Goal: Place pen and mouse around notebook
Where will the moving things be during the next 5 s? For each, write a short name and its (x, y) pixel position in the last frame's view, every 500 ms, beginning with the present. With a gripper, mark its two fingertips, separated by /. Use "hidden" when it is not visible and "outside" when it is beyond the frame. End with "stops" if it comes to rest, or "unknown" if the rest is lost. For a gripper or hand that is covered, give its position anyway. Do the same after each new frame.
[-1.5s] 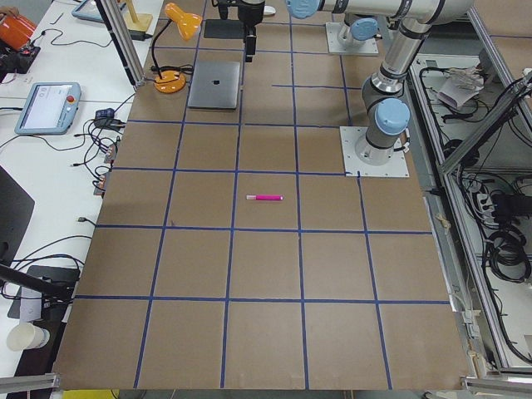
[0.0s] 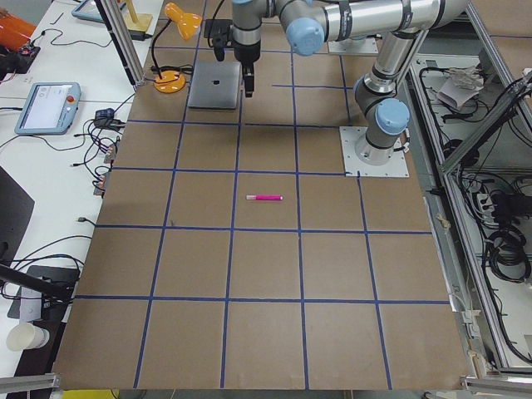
pink pen: (264, 198) (264, 198) (264, 198) (264, 198) (264, 198) (264, 197) (264, 193) (262, 177) (258, 140) (255, 104) (262, 90)
white computer mouse: hidden hidden (265, 11) (265, 11) (265, 11) (265, 10) (265, 9) (258, 9) (243, 13) (228, 17) (226, 21)
right gripper: (249, 97)/(249, 91) (252, 144)/(252, 138) (255, 191)/(255, 184) (257, 200)/(257, 194) (257, 200)/(257, 196) (258, 199)/(258, 195) (259, 196)/(259, 192) (259, 179)/(258, 176) (257, 144)/(255, 141) (255, 108)/(251, 107) (263, 94)/(259, 93)
left gripper: outside outside outside outside outside (264, 14)/(263, 7) (263, 12)/(263, 6) (257, 12)/(256, 7) (241, 16)/(241, 11) (226, 20)/(225, 15) (223, 24)/(222, 18)

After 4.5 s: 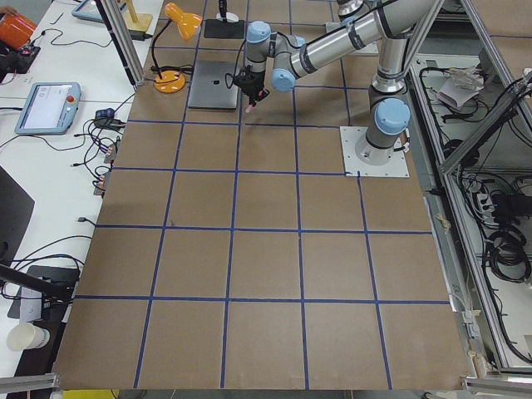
pink pen: (254, 101) (263, 89) (269, 84) stops
right gripper: (254, 106)/(251, 104) (264, 93)/(260, 92) (270, 88)/(266, 87) (272, 87)/(268, 86) (272, 85)/(268, 85) (272, 86)/(267, 85) (272, 88)/(266, 86) (271, 81)/(263, 77) (269, 71)/(261, 63) (263, 67)/(257, 60) (255, 65)/(253, 59)

